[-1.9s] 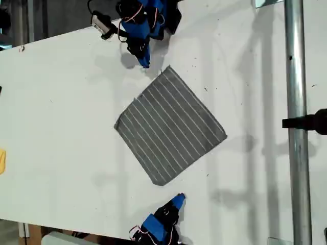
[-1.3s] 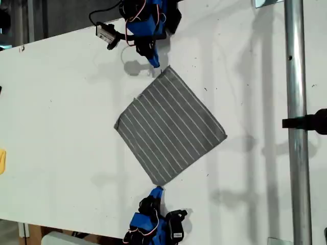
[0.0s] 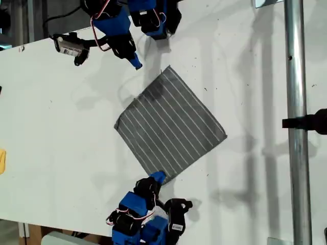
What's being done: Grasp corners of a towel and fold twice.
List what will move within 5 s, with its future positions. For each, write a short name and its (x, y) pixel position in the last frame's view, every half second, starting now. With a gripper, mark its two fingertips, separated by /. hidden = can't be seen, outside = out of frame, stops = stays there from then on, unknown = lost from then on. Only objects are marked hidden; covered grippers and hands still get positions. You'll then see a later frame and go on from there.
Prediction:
gray striped towel: (169, 126) (169, 126) (169, 126) (169, 126) (169, 125) (171, 125) (169, 135) stops
robot's left gripper: (162, 173)/(162, 173) (174, 161)/(174, 161) (181, 158)/(181, 158) (190, 153)/(190, 152) (188, 150)/(188, 150) (184, 163)/(184, 162) (179, 170)/(179, 170) (172, 169)/(173, 168) (163, 180)/(163, 180) (166, 184)/(166, 184) (167, 184)/(167, 183)
robot's right gripper: (139, 63)/(139, 63) (130, 69)/(130, 69) (129, 88)/(129, 88) (140, 101)/(140, 101) (147, 101)/(147, 101) (159, 96)/(159, 96) (166, 97)/(166, 96) (150, 93)/(150, 93) (142, 82)/(142, 82) (172, 70)/(157, 67) (173, 78)/(156, 73)

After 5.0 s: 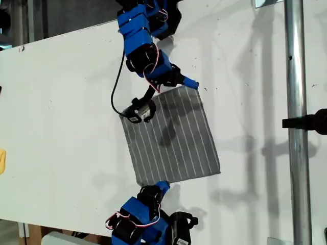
gray striped towel: (169, 136) (168, 136) (168, 136) (168, 136) (168, 136) (168, 137) (168, 137) (169, 138) (176, 134) (171, 132) (149, 133)
robot's left gripper: (167, 184)/(167, 183) (169, 184)/(169, 183) (171, 184)/(171, 183) (171, 183)/(171, 183) (185, 170)/(188, 167) (193, 165)/(204, 157) (208, 168)/(218, 158) (212, 164)/(212, 164) (213, 174)/(213, 173) (191, 174)/(192, 173) (142, 170)/(142, 169)
robot's right gripper: (173, 78)/(156, 73) (181, 86)/(166, 81) (183, 90)/(172, 86) (183, 94)/(182, 93) (183, 94)/(182, 94) (183, 94)/(182, 94) (183, 94)/(182, 94) (183, 94)/(183, 94) (196, 87)/(196, 87) (172, 100)/(172, 100) (126, 106)/(126, 106)

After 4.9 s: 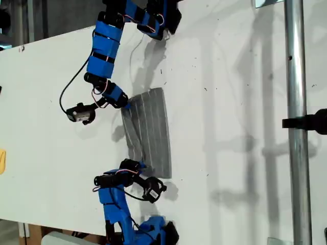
gray striped towel: (148, 133) (151, 133) (151, 133) (151, 134) (151, 135) (151, 135) (151, 135) (151, 136) (150, 134) (155, 111) (159, 94)
robot's left gripper: (144, 169)/(145, 168) (158, 174)/(158, 173) (165, 172)/(165, 171) (157, 185)/(160, 176) (163, 199)/(162, 190) (176, 195)/(176, 195) stops
robot's right gripper: (128, 106)/(128, 106) (147, 101)/(147, 101) (152, 100)/(152, 100) (145, 88)/(135, 75) (136, 65)/(136, 48) (150, 59)/(156, 38) (143, 69)/(147, 48) (151, 93)/(152, 74) (147, 105)/(148, 102) (145, 62)/(145, 61) (148, 99)/(148, 98)

